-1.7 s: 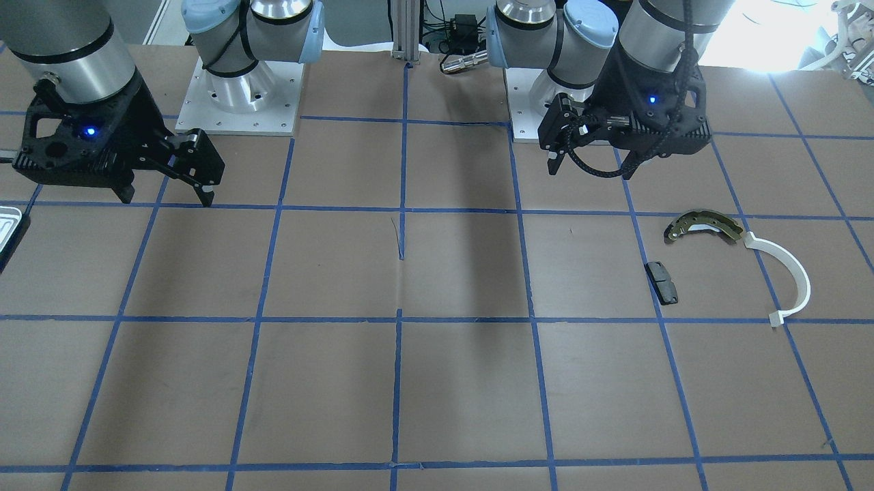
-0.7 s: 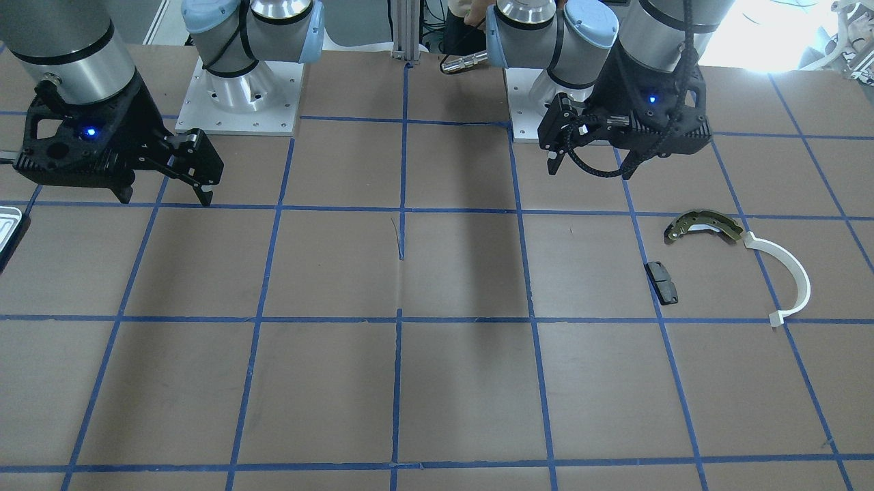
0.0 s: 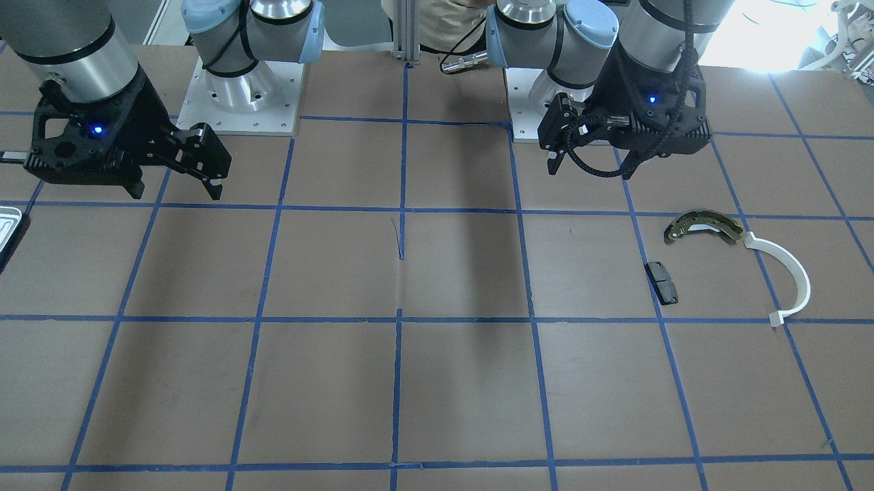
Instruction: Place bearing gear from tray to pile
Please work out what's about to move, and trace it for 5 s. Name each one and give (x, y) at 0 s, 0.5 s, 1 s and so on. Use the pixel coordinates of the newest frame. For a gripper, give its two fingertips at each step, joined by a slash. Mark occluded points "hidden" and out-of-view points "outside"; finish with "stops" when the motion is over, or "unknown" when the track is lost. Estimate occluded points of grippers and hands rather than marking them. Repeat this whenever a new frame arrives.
robot's right gripper: (215, 194)/(144, 193) (204, 198)/(132, 196) (35, 189)/outside outside outside outside outside outside outside outside outside

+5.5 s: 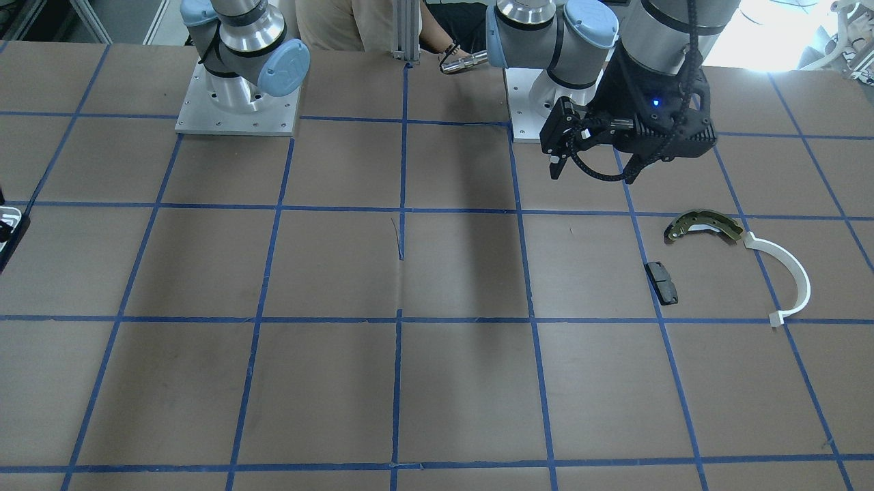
robot's left gripper: (622, 180)/(555, 176) (622, 180)/(555, 175) (621, 180)/(555, 175) (622, 180)/(555, 175) (623, 180)/(556, 175) (609, 190)/(544, 186) (487, 217)/(427, 215) (433, 249)/(381, 249) (424, 281)/(374, 281) (427, 300)/(379, 300) (426, 304)/(380, 304)
robot's right gripper: (8, 229)/outside (183, 238)/(169, 245) (332, 275)/(319, 277) (395, 296)/(383, 296) (406, 296)/(369, 299) (329, 264)/(271, 276) (145, 210)/(85, 231) outside outside outside outside

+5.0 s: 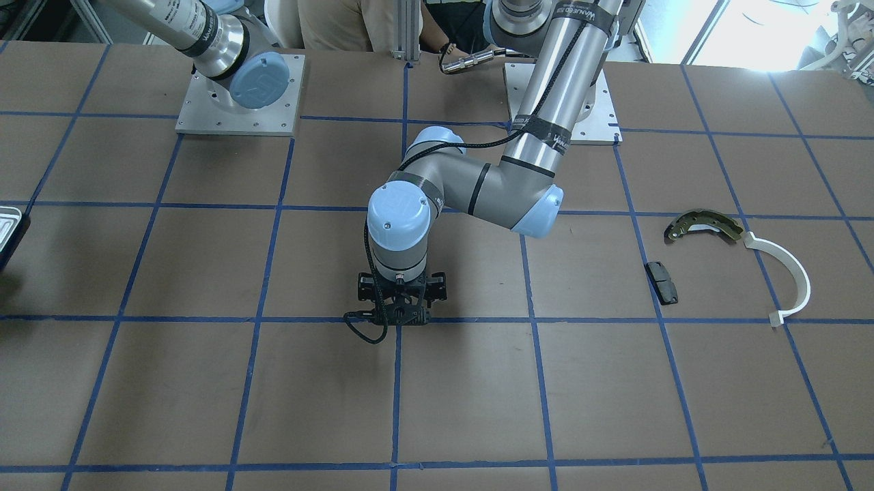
robot's left gripper: (426, 304)/(380, 304) (414, 307)/(391, 307) (416, 314)/(403, 314) (487, 327)/(474, 326) (602, 329)/(589, 328) (668, 321)/(656, 320) (708, 314)/(696, 313) (718, 298)/(704, 297) (733, 303)/(691, 301) (627, 327)/(577, 327) (490, 325)/(439, 325)
robot's right gripper: outside outside outside (69, 238)/(54, 241) (220, 256)/(206, 254) (353, 292)/(341, 289) (390, 307)/(378, 303) (385, 310)/(349, 303) (319, 311)/(255, 305) (271, 231)/(200, 225) (251, 225)/(181, 220)

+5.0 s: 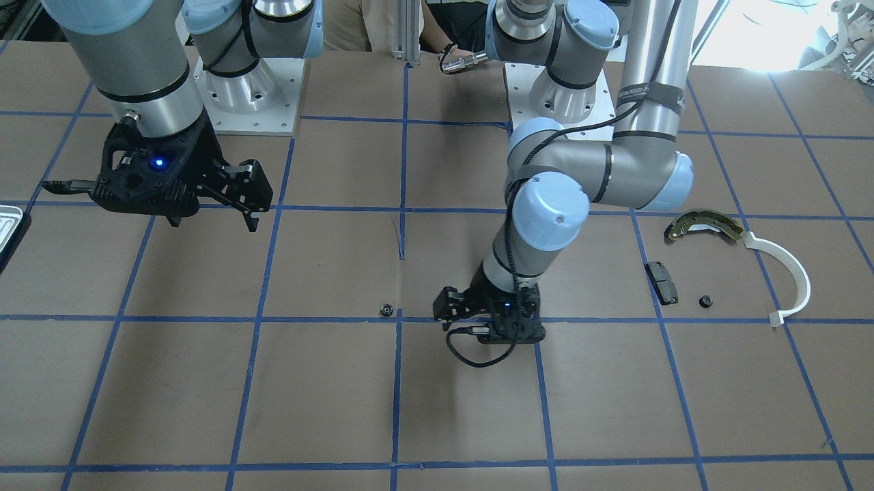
robot's left gripper: (499, 326)/(449, 327) (433, 313)/(383, 312) (412, 304)/(364, 303) (408, 302)/(361, 301) (399, 309)/(363, 309) (398, 315)/(365, 315) (400, 312)/(370, 312) (399, 311)/(372, 311) (392, 313)/(380, 313) (427, 318)/(415, 318) (546, 319)/(533, 318)
robot's right gripper: (253, 226)/(183, 221) (248, 218)/(177, 216) (248, 216)/(177, 213) (250, 218)/(179, 216) (250, 216)/(178, 214) (250, 214)/(179, 212) (254, 210)/(182, 212) stops

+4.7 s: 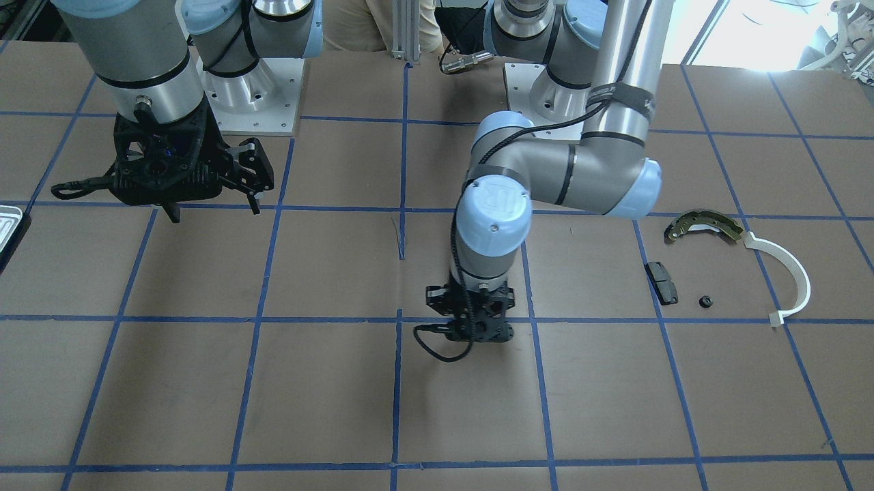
robot's left gripper: (466, 319)/(454, 319) (586, 317)/(573, 317) (666, 306)/(654, 305) (704, 291)/(693, 288) (715, 284)/(704, 282) (733, 286)/(704, 281) (727, 293)/(679, 287) (640, 275)/(582, 276) (617, 220)/(553, 222) (621, 185)/(556, 188) (618, 183)/(553, 185)

